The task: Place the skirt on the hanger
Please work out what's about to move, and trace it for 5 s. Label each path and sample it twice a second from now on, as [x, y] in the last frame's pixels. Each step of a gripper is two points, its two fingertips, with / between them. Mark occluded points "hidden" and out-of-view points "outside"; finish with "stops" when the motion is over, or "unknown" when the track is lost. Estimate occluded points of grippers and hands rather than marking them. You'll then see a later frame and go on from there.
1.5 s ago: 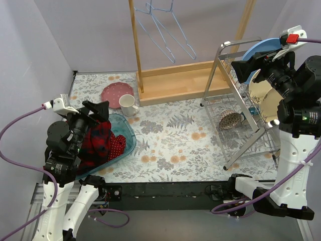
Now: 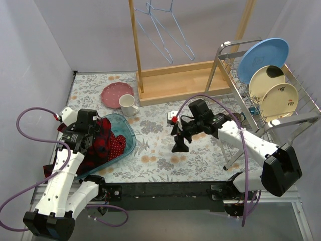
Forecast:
red plaid skirt: [84, 147] [92, 131] [100, 115] [139, 105] [155, 127] [155, 144] stops
robot's left gripper: [85, 136]/[92, 127] [89, 122]/[90, 121] [89, 77]/[89, 76] [134, 63]/[134, 63] [162, 104]/[163, 104] [135, 125]/[136, 124] [127, 127]/[141, 121] [171, 136]/[189, 140] [161, 144]/[170, 146] [144, 148]/[147, 148] [138, 145]/[140, 145]
robot's right gripper: [171, 150]/[170, 135] [171, 152]/[169, 136] [168, 142]/[166, 125] [173, 109]/[178, 90] [186, 118]/[192, 100] [183, 138]/[186, 123] [181, 138]/[184, 125] [180, 141]/[183, 130] [179, 142]/[182, 132] [179, 142]/[183, 132] [180, 135]/[181, 133]

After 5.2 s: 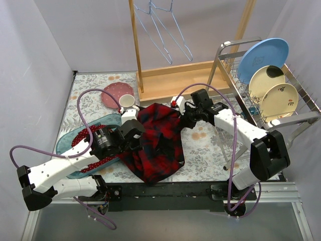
red plaid skirt: [155, 143] [155, 143] [157, 140] [172, 122] [173, 137] [173, 139] [172, 139] [171, 139] [172, 134] [169, 137] [167, 140]
robot's left gripper: [139, 144]/[143, 144] [148, 144]/[162, 145] [146, 151]/[147, 151] [144, 136]/[146, 136] [145, 154]/[146, 154] [149, 156]/[150, 156] [148, 157]/[150, 157] [147, 159]/[148, 159] [145, 146]/[147, 146] [140, 135]/[142, 135] [141, 147]/[143, 147]
robot's right gripper: [180, 125]/[180, 125] [180, 125]/[180, 125] [182, 117]/[182, 117] [194, 88]/[194, 88] [193, 121]/[193, 121] [186, 127]/[189, 119] [187, 132]/[190, 122] [190, 132]/[193, 126] [192, 114]/[192, 114] [194, 114]/[194, 114] [187, 125]/[187, 125]

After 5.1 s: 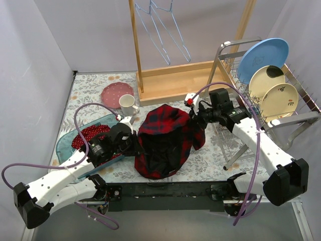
red plaid skirt: [166, 141] [166, 142] [166, 141] [168, 136] [177, 135] [182, 155] [172, 160] [169, 162] stops
metal dish rack with plates: [259, 102] [259, 102] [259, 102] [259, 102] [259, 102] [259, 102] [259, 102] [259, 102] [257, 98] [257, 96] [256, 94]
robot's left gripper: [142, 150]/[143, 150] [142, 152]/[143, 151] [138, 153]/[140, 153] [141, 139]/[141, 139] [129, 110]/[130, 110] [141, 131]/[141, 132] [140, 129]/[141, 129] [144, 128]/[145, 128] [147, 129]/[147, 129] stops
robot's right gripper: [187, 124]/[187, 124] [185, 122]/[186, 120] [184, 116]/[188, 110] [189, 105]/[189, 105] [233, 83]/[233, 83] [213, 101]/[213, 101] [198, 106]/[198, 105] [193, 77]/[199, 69] [181, 39]/[189, 34] [178, 40]/[186, 35] [173, 42]/[183, 36]

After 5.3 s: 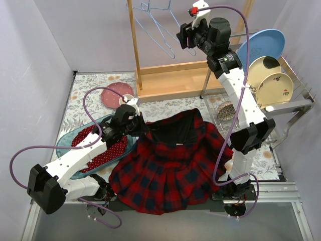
blue wire hanger: [170, 25] [168, 24] [170, 25] [169, 24] [175, 22] [184, 33] [197, 55] [193, 96] [187, 126] [187, 130] [184, 136]
robot's left gripper: [148, 130]/[149, 130] [148, 130]/[149, 130] [148, 130]/[149, 130] [148, 131]/[149, 131] [148, 130]/[148, 130] [147, 130]/[148, 130] [147, 130]/[148, 130] [144, 129]/[145, 129] [141, 129]/[142, 129] [140, 129]/[141, 129] [144, 127]/[145, 127]
robot's right gripper: [177, 34]/[187, 28] [175, 39]/[182, 35] [177, 34]/[184, 29] [179, 35]/[179, 35] [182, 27]/[182, 27] [196, 40]/[196, 40] [216, 69]/[216, 69] [221, 118]/[221, 118] [212, 135]/[212, 135] [218, 136]/[218, 136] [209, 141]/[209, 141]

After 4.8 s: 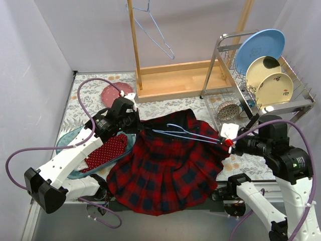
red plaid skirt: [168, 163] [169, 163] [165, 163] [163, 164] [162, 164] [162, 164] [162, 165] [161, 165] [157, 167] [154, 170] [153, 171]
blue wire hanger: [188, 136] [180, 137] [175, 136] [171, 133] [170, 132] [169, 131] [169, 132] [168, 133] [165, 134] [157, 134] [156, 140]
robot's left gripper: [141, 128]/[142, 128] [149, 127]/[150, 128] [149, 130]/[155, 132] [134, 126]/[146, 135] [137, 134]/[147, 148] [137, 132]/[146, 145] [132, 130]/[143, 144] [140, 139]/[145, 146] [144, 145]/[145, 147] [138, 143]/[139, 145] [134, 149]/[135, 151]
robot's right gripper: [216, 140]/[216, 140] [202, 139]/[202, 139] [191, 134]/[191, 134] [187, 132]/[187, 132] [186, 132]/[186, 132] [185, 132]/[185, 132] [184, 133]/[184, 133] [184, 134]/[184, 134] [182, 133]/[182, 133] [185, 126]/[186, 109] [186, 108]/[192, 92]

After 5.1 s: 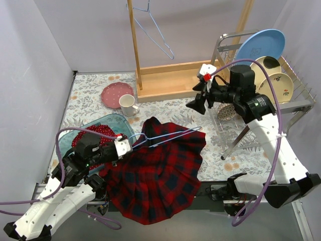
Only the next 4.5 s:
red plaid skirt: [153, 171] [153, 172] [153, 172] [153, 172] [153, 168] [153, 160] [154, 156] [154, 153] [156, 148] [157, 149]
blue wire hanger: [156, 141] [158, 152] [159, 157] [158, 155] [154, 148] [147, 134] [144, 121] [149, 114] [154, 111] [160, 114]
robot's left gripper: [134, 150]/[135, 152] [133, 157]/[134, 159] [133, 160]/[133, 162] [131, 159]/[131, 161] [127, 156]/[128, 158] [121, 144]/[122, 146] [121, 141]/[122, 142] [124, 137]/[125, 139] [128, 136]/[129, 137] [129, 136]/[130, 138]
robot's right gripper: [185, 104]/[192, 89] [166, 123]/[166, 110] [160, 131]/[159, 120] [153, 122]/[155, 113] [158, 115]/[158, 115] [171, 99]/[171, 99] [173, 97]/[173, 97] [176, 93]/[176, 93] [178, 89]/[178, 89] [177, 92]/[177, 92]

